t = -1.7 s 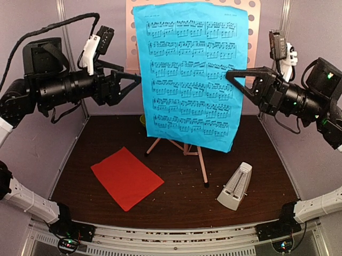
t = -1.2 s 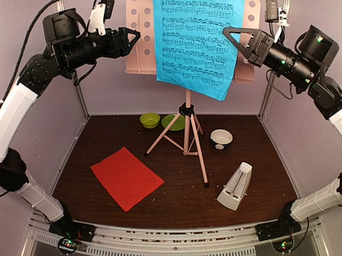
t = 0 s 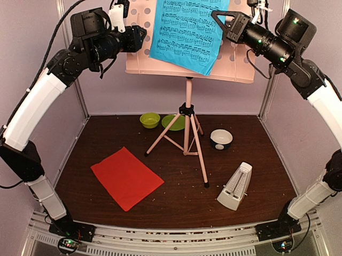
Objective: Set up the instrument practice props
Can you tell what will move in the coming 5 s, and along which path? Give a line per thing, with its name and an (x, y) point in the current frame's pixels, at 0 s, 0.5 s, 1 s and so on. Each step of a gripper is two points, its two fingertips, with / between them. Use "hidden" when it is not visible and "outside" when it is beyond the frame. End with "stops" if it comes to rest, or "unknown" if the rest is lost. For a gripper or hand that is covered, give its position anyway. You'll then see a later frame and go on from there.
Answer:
blue sheet music: (189, 33) (187, 33) (182, 34) (174, 35) (166, 36) (162, 36) stops
robot's left gripper: (134, 33)/(146, 33) (143, 34)/(144, 34) (144, 33)/(145, 33) (147, 32)/(148, 32) (148, 32)/(149, 32) (149, 32)/(150, 32) (148, 32)/(151, 33) (140, 27)/(158, 32) (115, 29)/(139, 31) (95, 65)/(116, 61) (94, 106)/(112, 98)
robot's right gripper: (214, 13)/(214, 13) (212, 14)/(212, 14) (210, 13)/(210, 13) (198, 16)/(198, 16) (188, 22)/(188, 22) (185, 19)/(185, 19) (179, 22)/(189, 19) (179, 19)/(198, 15) (209, 3)/(228, 4) (219, 28)/(237, 28) (237, 40)/(252, 40)

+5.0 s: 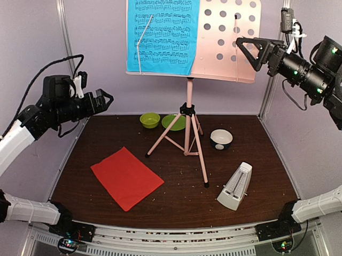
red sheet music: (127, 178) (127, 178) (127, 178) (127, 178) (130, 178) (135, 177) (131, 169) (121, 152) (130, 149) (155, 154) (164, 144)
robot's left gripper: (94, 106)/(112, 98) (83, 157)/(98, 146) (83, 176)/(93, 162) (92, 168)/(98, 158) (99, 167)/(102, 162) (105, 158)/(105, 158) (103, 143)/(104, 143) (100, 119)/(100, 119) (137, 106)/(137, 106) (148, 110)/(148, 110) (153, 107)/(153, 106)
robot's right gripper: (237, 40)/(252, 40) (224, 120)/(235, 105) (216, 138)/(228, 123) (219, 134)/(232, 119) (217, 130)/(231, 117) (212, 127)/(227, 115) (189, 133)/(207, 122) (155, 122)/(175, 112) (146, 130)/(166, 120) (147, 140)/(168, 131) (157, 142)/(171, 136)

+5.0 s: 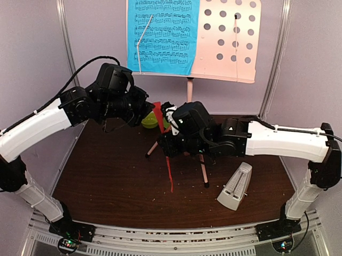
red sheet music: (165, 143) (172, 141) (186, 120) (188, 140) (189, 160) (186, 165) (179, 156) (181, 127) (188, 133) (204, 153) (213, 164)
robot's left gripper: (153, 107)/(153, 106) (146, 113)/(156, 97) (120, 114)/(132, 104) (124, 118)/(132, 126) (128, 119)/(133, 140) (160, 133)/(160, 157) (163, 139)/(163, 139) (143, 107)/(143, 108) (143, 108)/(144, 127) (162, 119)/(162, 146) (187, 140)/(184, 169)
robot's right gripper: (159, 141)/(171, 136) (171, 130)/(171, 130) (198, 116)/(198, 116) (211, 125)/(211, 124) (202, 152)/(202, 152) (195, 163)/(195, 162) (193, 164)/(197, 145) (220, 145)/(223, 136) (225, 137)/(225, 137) (228, 158)/(228, 158) (236, 171)/(236, 171)

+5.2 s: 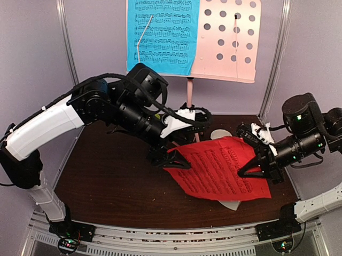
red sheet music: (217, 169) (238, 175) (217, 176) (210, 145) (202, 76) (188, 41) (185, 32) (189, 31) (192, 31) (189, 29) (191, 27)
robot's left gripper: (192, 145)/(190, 168) (215, 171)/(215, 179) (208, 165)/(208, 168) (202, 143)/(202, 144) (179, 38)/(179, 38) (160, 28)/(160, 28) (158, 15)/(158, 15) (167, 17)/(167, 17) (166, 14)/(166, 14) (162, 11)/(162, 11) (163, 8)/(163, 8)
robot's right gripper: (239, 173)/(239, 173) (252, 175)/(252, 175) (240, 180)/(240, 180) (247, 157)/(253, 140) (267, 81)/(279, 78) (251, 57)/(266, 59) (244, 32)/(258, 38) (231, 35)/(243, 39) (233, 37)/(240, 39) (235, 38)/(235, 38) (236, 38)/(236, 38)

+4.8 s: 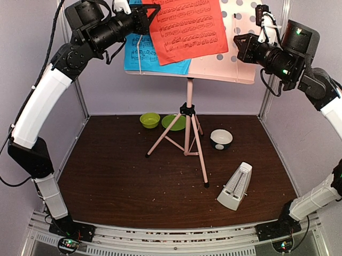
red sheet music: (186, 27) (201, 29) (212, 31) (220, 34) (226, 37) (233, 39) stops
robot's left gripper: (159, 8)/(159, 8) (176, 9)/(176, 10) (190, 14)/(190, 14) (197, 18)/(198, 18) (194, 16)/(201, 20) (191, 14)/(202, 21) (179, 12)/(201, 26) (152, 16)/(176, 26) (113, 42)/(134, 42) (106, 77)/(127, 75) (115, 111)/(136, 113)
robot's right gripper: (236, 38)/(237, 38) (234, 38)/(234, 38) (233, 38)/(233, 38) (232, 38)/(232, 38) (232, 38)/(233, 38) (228, 41)/(236, 41) (227, 39)/(247, 39) (249, 35)/(270, 37) (267, 55)/(286, 59) (262, 97)/(281, 97) (242, 150)/(260, 146)

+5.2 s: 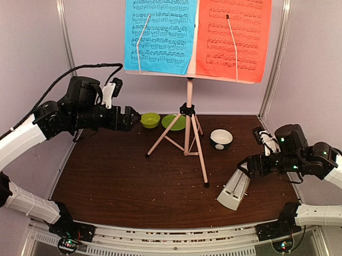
white metronome: (236, 187) (236, 187) (235, 189) (227, 193) (205, 191) (186, 188) (190, 191) (194, 189) (194, 189) (194, 192) (194, 201)
robot's left gripper: (120, 115)/(140, 117) (129, 122)/(148, 125) (132, 122)/(151, 123) (138, 127)/(157, 129) (132, 140)/(148, 144) (140, 153)/(154, 162) (159, 178)/(167, 191) (168, 187)/(174, 202) (173, 187)/(179, 208) (176, 187)/(181, 206) (176, 188)/(180, 208)
robot's right gripper: (238, 165)/(256, 159) (233, 176)/(248, 168) (235, 176)/(244, 170) (230, 180)/(237, 173) (206, 176)/(210, 167) (184, 179)/(184, 167) (191, 188)/(190, 174) (196, 186)/(195, 172) (196, 187)/(195, 173) (196, 191)/(194, 176) (198, 204)/(193, 189)

